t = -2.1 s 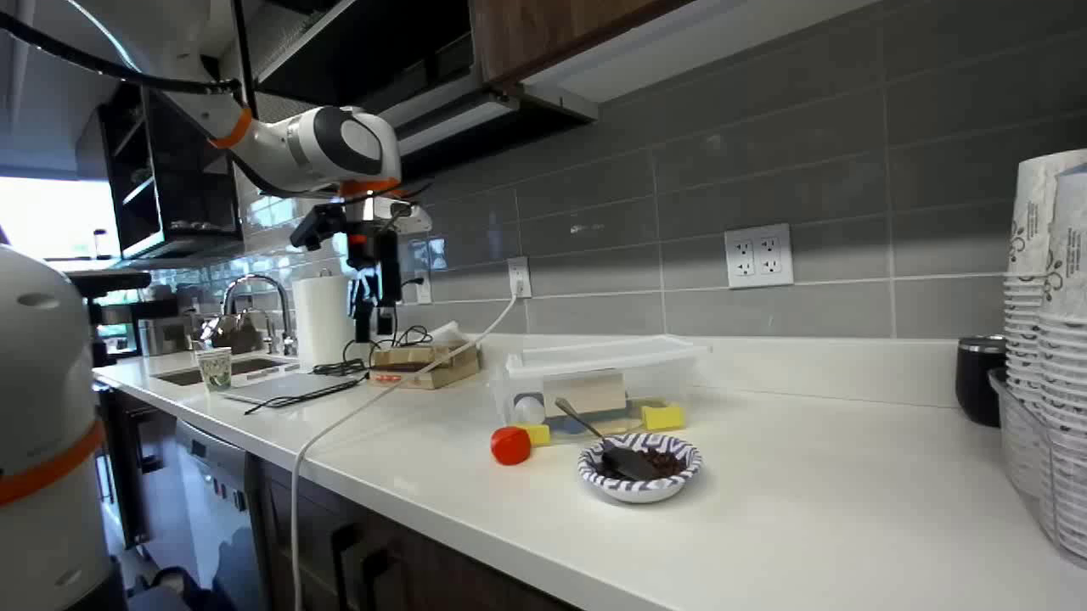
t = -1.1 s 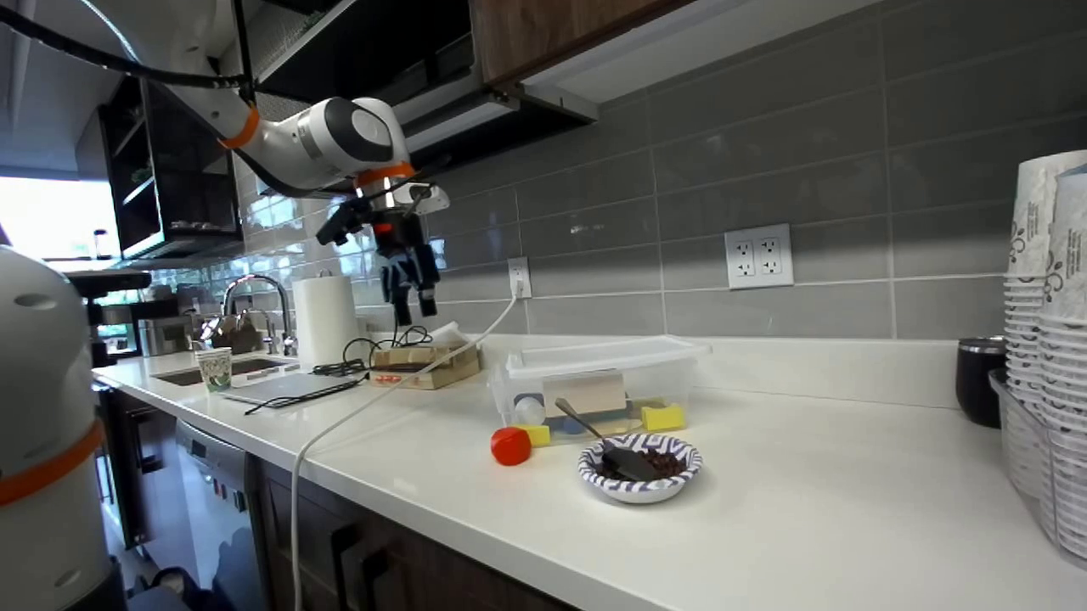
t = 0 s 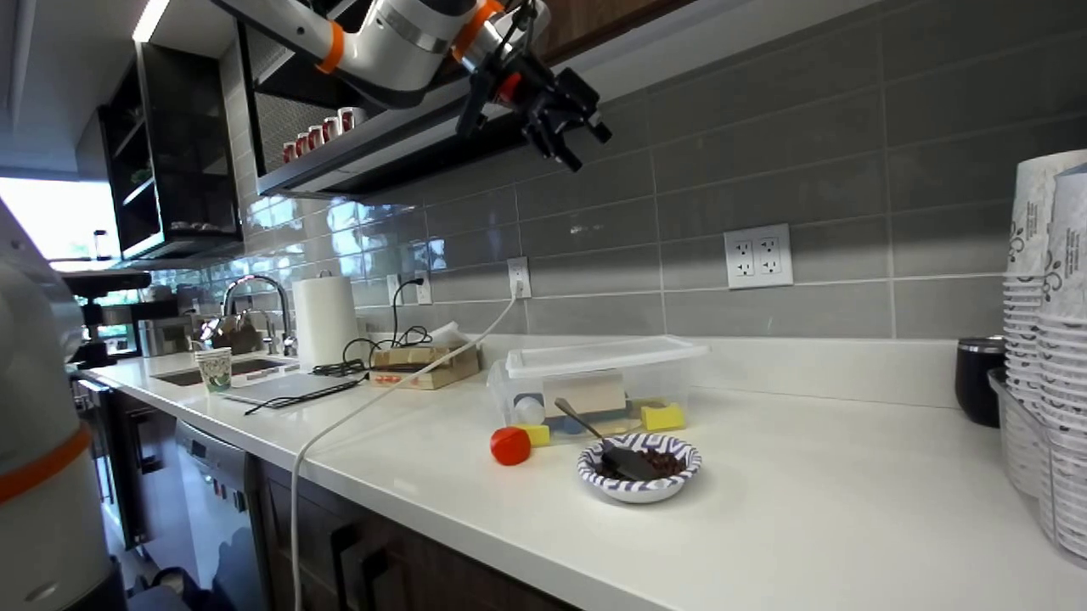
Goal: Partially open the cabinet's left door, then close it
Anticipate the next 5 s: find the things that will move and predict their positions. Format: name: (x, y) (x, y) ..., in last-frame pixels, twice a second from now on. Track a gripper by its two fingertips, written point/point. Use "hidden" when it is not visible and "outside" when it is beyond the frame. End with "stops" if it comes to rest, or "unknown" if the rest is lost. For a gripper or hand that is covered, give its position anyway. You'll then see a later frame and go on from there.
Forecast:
gripper: (609, 138)/(581, 167) (662, 27)/(635, 78) outside/(673, 51) outside/(687, 46) outside outside outside outside outside outside outside

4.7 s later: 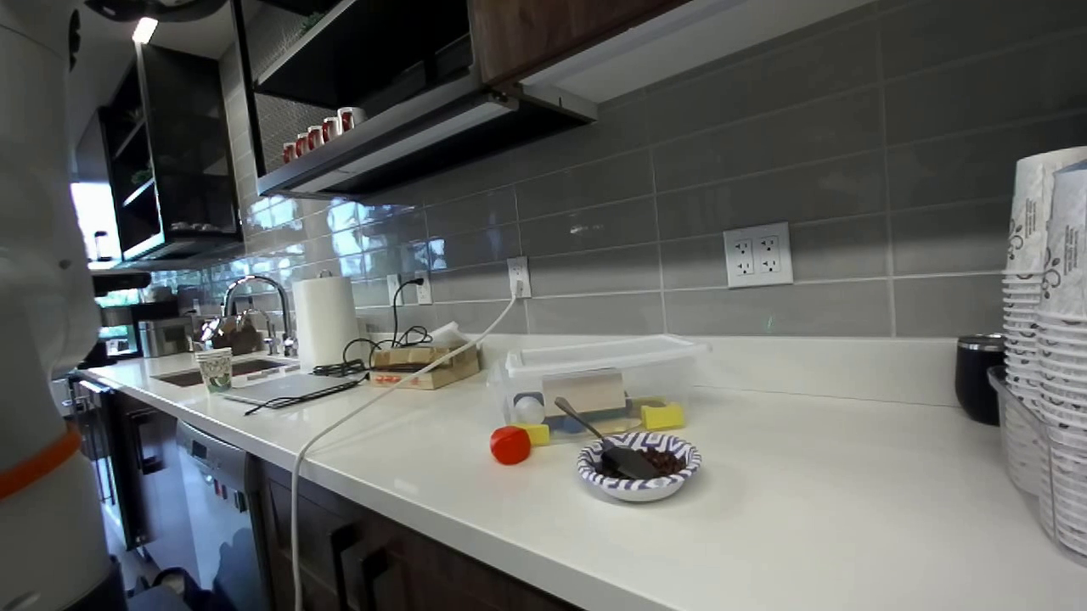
dark wooden cabinet door: (552, 29) (531, 29) (520, 29) (510, 29) (501, 31) stops

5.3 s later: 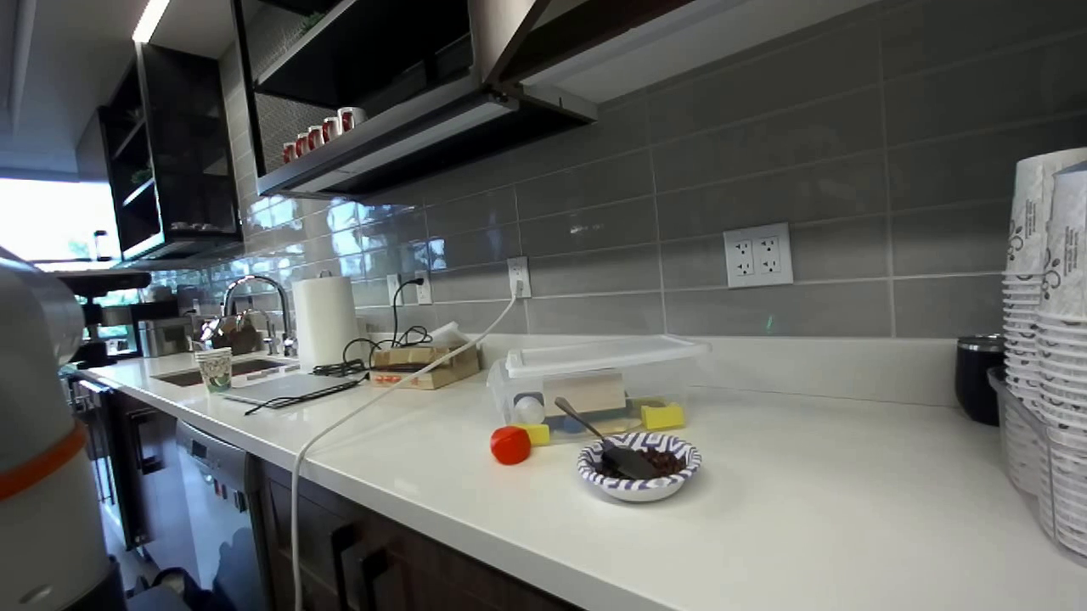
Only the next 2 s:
dark wooden cabinet door: (501, 31) (509, 29) (519, 29) (535, 29) (552, 29)

